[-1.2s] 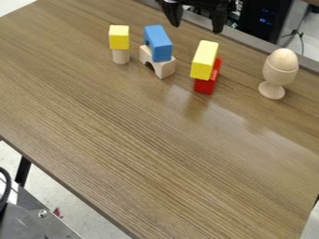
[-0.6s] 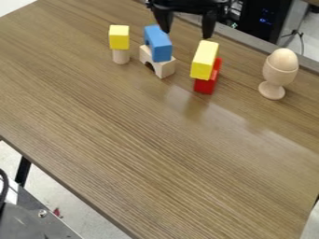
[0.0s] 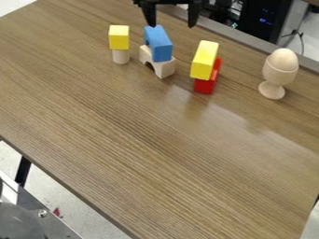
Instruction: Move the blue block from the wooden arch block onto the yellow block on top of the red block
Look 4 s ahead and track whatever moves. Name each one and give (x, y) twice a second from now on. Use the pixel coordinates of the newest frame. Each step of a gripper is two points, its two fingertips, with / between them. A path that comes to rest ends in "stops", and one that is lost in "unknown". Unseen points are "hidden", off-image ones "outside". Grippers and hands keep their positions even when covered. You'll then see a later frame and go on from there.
blue arch block: (159, 43) (159, 42) (162, 37) (164, 33) (173, 28) (190, 24) (205, 40) (209, 45) (209, 45)
black robot gripper: (153, 26)/(191, 27) (149, 35)/(185, 32) (150, 35)/(183, 33) (151, 36)/(181, 33) (159, 34)/(187, 33) (177, 29)/(204, 31) (192, 43)/(221, 49) (193, 48)/(224, 54) (189, 46)/(226, 54)

